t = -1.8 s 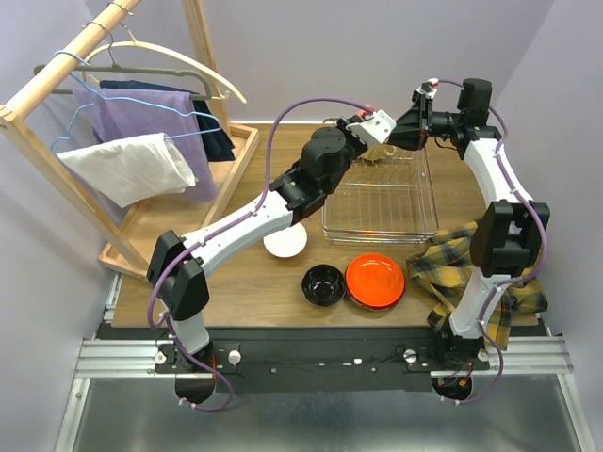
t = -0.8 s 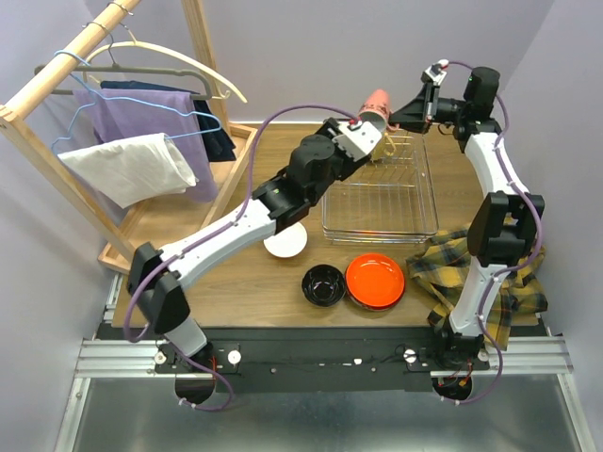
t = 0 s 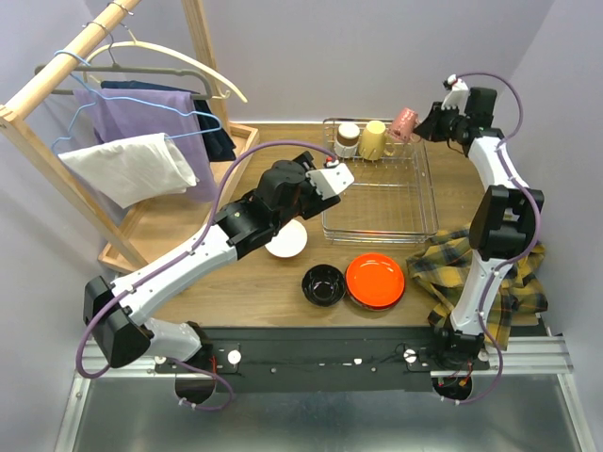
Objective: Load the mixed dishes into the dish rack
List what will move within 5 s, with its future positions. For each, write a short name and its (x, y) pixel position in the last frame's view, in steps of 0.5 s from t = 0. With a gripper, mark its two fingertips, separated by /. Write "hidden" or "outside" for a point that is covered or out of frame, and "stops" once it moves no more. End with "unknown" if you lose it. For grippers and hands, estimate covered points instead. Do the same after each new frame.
pink mug: (404, 125) (411, 128) (406, 131) (401, 134) (399, 137) (399, 140) (399, 141) (399, 141) (399, 141) (397, 142) (393, 146)
robot's left gripper: (303, 167)/(320, 191) (306, 171)/(322, 195) (309, 173)/(324, 198) (309, 176)/(324, 200) (308, 180)/(323, 204) (302, 179)/(318, 206) (298, 157)/(321, 184) (314, 172)/(328, 183) (323, 178)/(332, 184) (319, 187)/(326, 192) (291, 197)/(304, 212)
robot's right gripper: (414, 131)/(416, 131) (422, 133)/(424, 132) (421, 129)/(423, 129) (413, 135)/(415, 134) (404, 141)/(408, 139) (407, 142)/(420, 136) (418, 147)/(438, 142) (414, 188)/(434, 184) (416, 196)/(426, 194) (421, 196)/(423, 195) (414, 196)/(429, 191)

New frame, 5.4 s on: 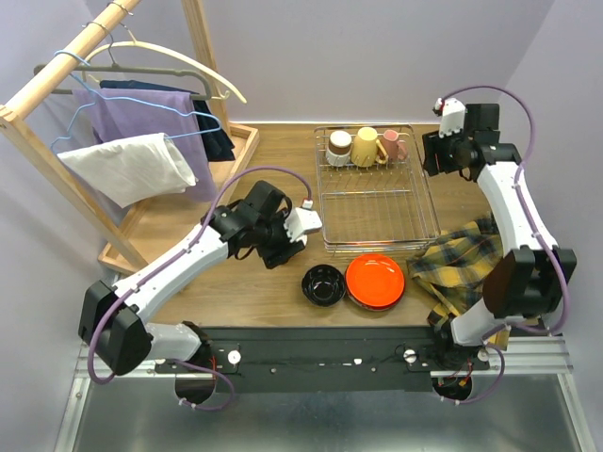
black and beige bowl: (323, 285) (323, 285) (323, 285) (323, 285) (323, 285) (330, 275) (361, 224) (369, 202) (351, 212) (351, 209) (364, 210)
robot's left gripper: (280, 243)/(287, 262) (258, 240)/(268, 257) (250, 202)/(269, 218) (242, 195)/(263, 210) (242, 195)/(264, 210) (246, 198)/(267, 214) (258, 186)/(274, 199) (302, 186)/(315, 205) (303, 189)/(316, 209) (302, 190)/(316, 211) (294, 193)/(310, 215)
robot's right gripper: (423, 167)/(442, 160) (370, 223)/(378, 205) (325, 303)/(320, 282) (318, 310)/(315, 293) (319, 307)/(318, 302) (320, 309)/(320, 309) (339, 241)/(339, 241) (371, 201)/(371, 201) (356, 204)/(356, 204) (355, 199)/(355, 199) (372, 196)/(379, 197)

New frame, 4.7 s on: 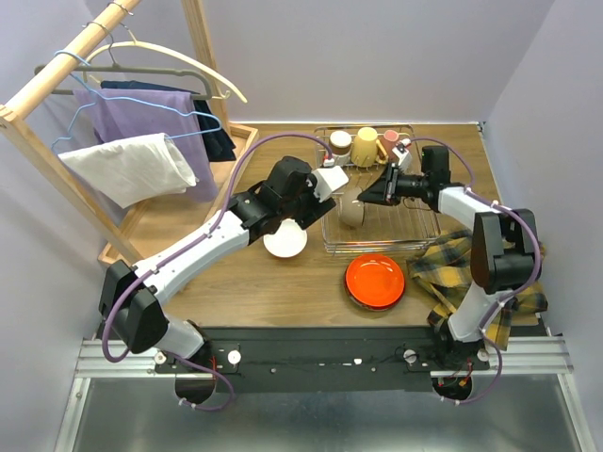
black and beige bowl: (351, 208) (372, 211) (381, 213) (384, 215) stops
orange bowl with white interior: (285, 238) (285, 238) (285, 238) (285, 238) (285, 238) (285, 238) (285, 238) (285, 238) (285, 238) (280, 237) (295, 204)
robot's left gripper: (302, 190)/(317, 211) (289, 194)/(305, 216) (279, 194)/(295, 217) (273, 192)/(288, 216) (264, 197)/(279, 220) (270, 173)/(285, 199) (211, 141)/(244, 169) (167, 150)/(206, 170) (163, 164)/(201, 183) (162, 165)/(201, 184) (180, 157)/(214, 182)
robot's right gripper: (359, 198)/(361, 200) (385, 197)/(393, 196) (365, 194)/(365, 194) (370, 200)/(370, 200) (388, 199)/(388, 199) (373, 197)/(382, 187) (322, 231)/(324, 214) (290, 269)/(287, 255) (289, 264)/(286, 256) (287, 260)/(287, 260) (267, 228)/(267, 228)

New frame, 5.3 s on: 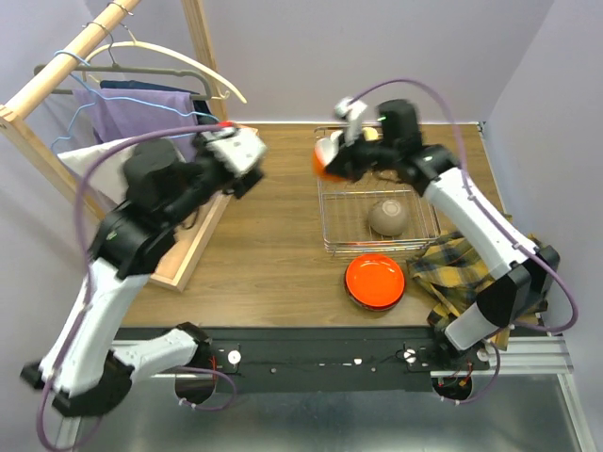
black and beige bowl: (388, 218) (388, 218) (388, 218) (388, 218) (393, 219) (404, 222) stops
orange bowl with white interior: (329, 159) (348, 187) (346, 207) (344, 211) (351, 213) (363, 220) stops
robot's left gripper: (235, 128)/(261, 157) (296, 158)/(317, 186) (286, 159)/(309, 184) (285, 167)/(308, 191) (286, 165)/(308, 190) (284, 163)/(307, 188) (282, 159)/(304, 187) (290, 217)/(306, 237) (302, 279)/(321, 286) (320, 280)/(339, 280) (334, 282)/(348, 280)
robot's right gripper: (325, 171)/(325, 171) (358, 184)/(358, 184) (350, 200)/(350, 200) (349, 202)/(349, 202) (360, 196)/(366, 198) (381, 213)/(389, 213) (383, 203)/(391, 197) (395, 233)/(405, 223) (392, 247)/(400, 239) (391, 254)/(398, 247) (392, 247)/(400, 239)

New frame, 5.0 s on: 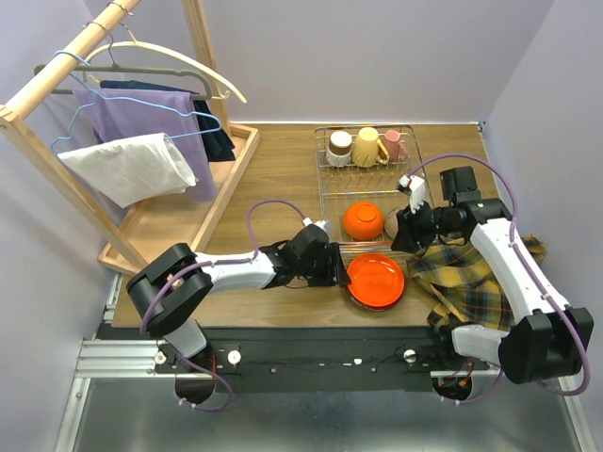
orange plate: (375, 280) (380, 279) (373, 279) (351, 280) (333, 279) (324, 279) (322, 280) (318, 280) (319, 284) (319, 284) (320, 289)
dark red floral plate: (374, 283) (375, 283) (368, 283) (348, 282) (330, 281) (321, 281) (317, 282) stops
robot's left gripper: (335, 282)/(349, 280) (337, 283)/(349, 281) (350, 280)/(350, 280) (319, 279)/(319, 279) (289, 279)/(289, 279) (288, 277)/(292, 277) (288, 274)/(292, 274) (286, 273)/(290, 273) (288, 269)/(290, 270) (289, 270)/(291, 271) (292, 274)/(293, 274)
robot's right gripper: (392, 247)/(400, 239) (393, 246)/(401, 238) (392, 245)/(400, 237) (391, 246)/(399, 238) (366, 251)/(374, 247) (357, 272)/(368, 273) (356, 269)/(367, 271) (351, 263)/(361, 265) (345, 268)/(355, 270) (343, 282)/(353, 285) (343, 280)/(347, 281)

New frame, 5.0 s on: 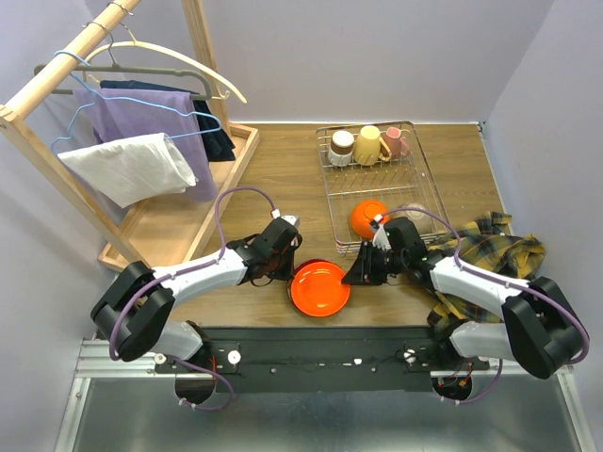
orange plate: (320, 289) (329, 294) (329, 256) (367, 179) (400, 148) (409, 146) (412, 151) (412, 153) (411, 155) (408, 161) (407, 162)
robot's left gripper: (292, 274)/(293, 274) (291, 273)/(292, 273) (285, 257)/(291, 259) (276, 230)/(288, 234) (265, 222)/(278, 226) (262, 222)/(276, 224) (255, 224)/(269, 225) (255, 229)/(270, 230) (258, 230)/(274, 230) (259, 230)/(275, 230) (274, 247)/(291, 251)
robot's right gripper: (343, 280)/(347, 281) (355, 284)/(355, 284) (357, 240)/(357, 240) (395, 172)/(395, 172) (428, 147)/(428, 147) (440, 144)/(440, 144) (439, 144)/(439, 144) (439, 152)/(439, 152) (430, 158)/(431, 158) (428, 158)/(436, 159) (399, 176)/(417, 176)

